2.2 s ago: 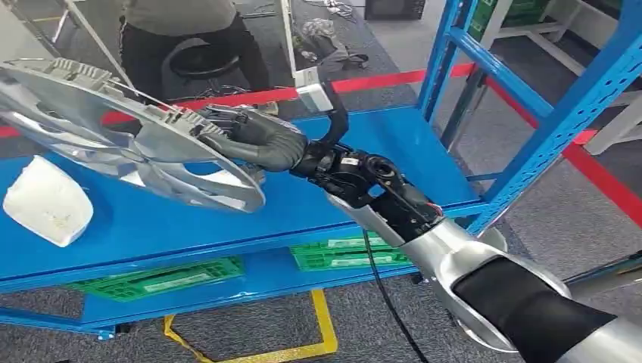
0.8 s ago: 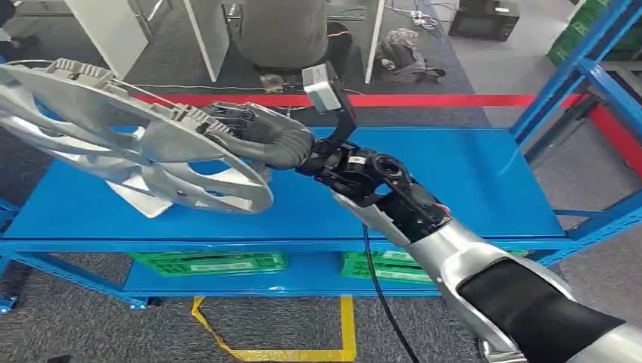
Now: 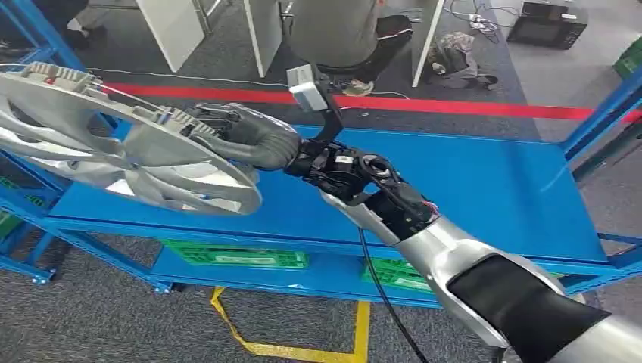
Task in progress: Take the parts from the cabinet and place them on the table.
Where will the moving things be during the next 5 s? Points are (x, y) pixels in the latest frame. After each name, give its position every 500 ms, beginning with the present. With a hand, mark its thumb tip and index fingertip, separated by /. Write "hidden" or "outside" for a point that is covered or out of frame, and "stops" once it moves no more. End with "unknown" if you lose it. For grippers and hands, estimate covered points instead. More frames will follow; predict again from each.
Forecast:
silver plastic hubcap: (110, 140) (128, 138) (113, 142) (128, 137) (118, 135) (116, 136) (114, 139) (109, 147) (107, 154) (113, 159) (116, 164)
right robot hand: (196, 136)/(189, 120) (218, 134)/(211, 119) (198, 138)/(191, 121) (218, 132)/(210, 117) (205, 133)/(198, 117) (202, 135)/(195, 119) (199, 139)/(192, 122) (196, 146)/(189, 127) (195, 152)/(187, 132) (202, 156)/(194, 136) (204, 160)/(196, 139)

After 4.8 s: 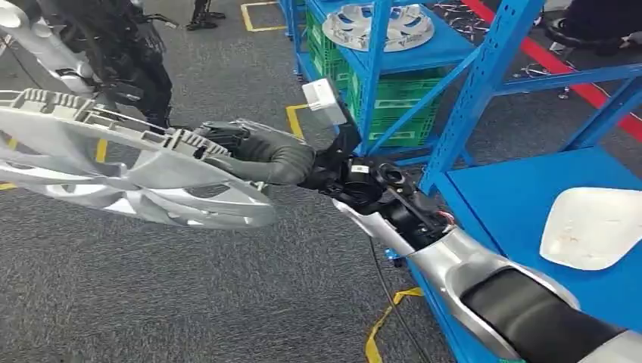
silver plastic hubcap: (117, 162) (113, 165) (123, 163) (119, 165) (114, 166) (120, 165) (122, 166) (136, 170) (145, 173) (138, 171) (133, 170)
right robot hand: (206, 158)/(198, 138) (202, 161)/(193, 140) (214, 160)/(205, 139) (208, 162)/(199, 141) (203, 163)/(194, 143) (210, 162)/(200, 142) (210, 163)/(200, 143) (222, 167)/(213, 147) (231, 169)/(222, 150) (225, 168)/(216, 148) (223, 168)/(214, 147)

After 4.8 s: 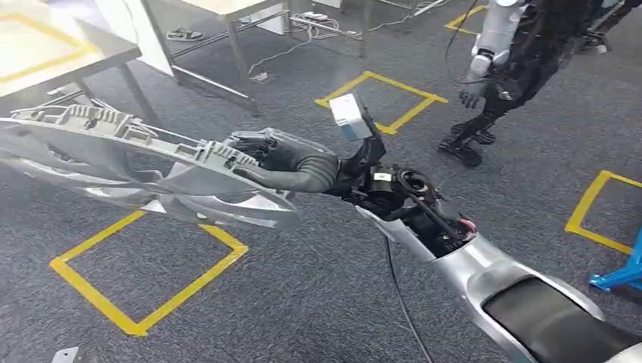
silver plastic hubcap: (142, 168) (118, 171) (159, 174) (140, 173) (148, 168) (135, 168) (133, 170) (137, 169) (139, 166) (150, 164) (136, 165)
right robot hand: (234, 166)/(225, 146) (208, 169)/(198, 148) (244, 168)/(236, 150) (227, 166)/(219, 147) (239, 167)/(230, 147) (224, 167)/(215, 146) (220, 168)/(211, 147) (224, 166)/(215, 146) (220, 164)/(211, 144) (227, 162)/(218, 143) (219, 163)/(210, 143)

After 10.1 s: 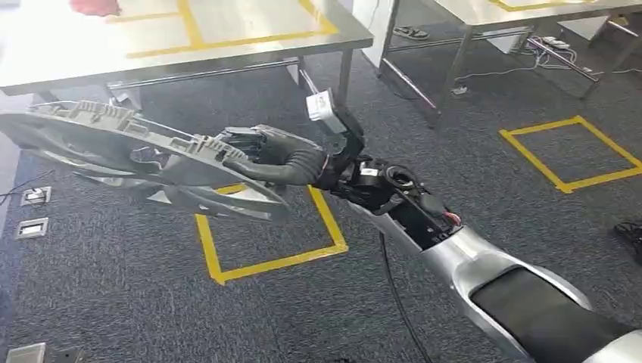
silver plastic hubcap: (136, 161) (135, 166) (139, 166) (146, 165) (153, 160) (152, 159) (158, 157) (161, 157) (145, 160) (157, 156) (146, 155)
right robot hand: (224, 160)/(216, 141) (218, 163)/(210, 144) (217, 164)/(209, 145) (219, 163)/(211, 144) (229, 158)/(221, 139) (224, 156)/(216, 138) (233, 155)/(225, 137) (239, 156)/(231, 138) (227, 159)/(219, 140) (240, 155)/(232, 137) (232, 156)/(224, 137)

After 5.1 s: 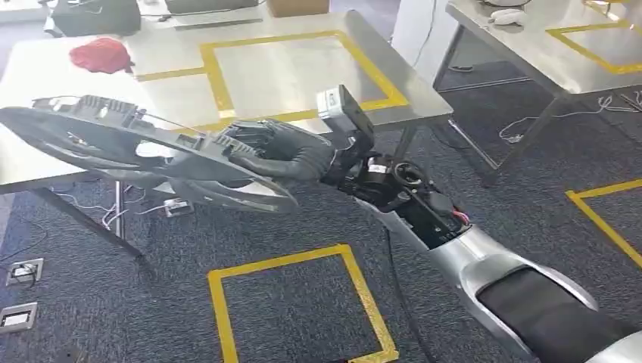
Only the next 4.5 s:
silver plastic hubcap: (144, 154) (158, 144) (157, 122) (181, 116) (182, 113) (178, 106) (174, 104) (191, 104) (199, 95) (206, 86)
right robot hand: (231, 156)/(223, 137) (233, 142)/(226, 124) (231, 123)/(225, 105) (254, 114)/(249, 97) (258, 111)/(252, 94) (253, 110)/(248, 92) (247, 109)/(242, 90) (265, 107)/(261, 90) (263, 100)/(260, 83) (260, 94)/(259, 76)

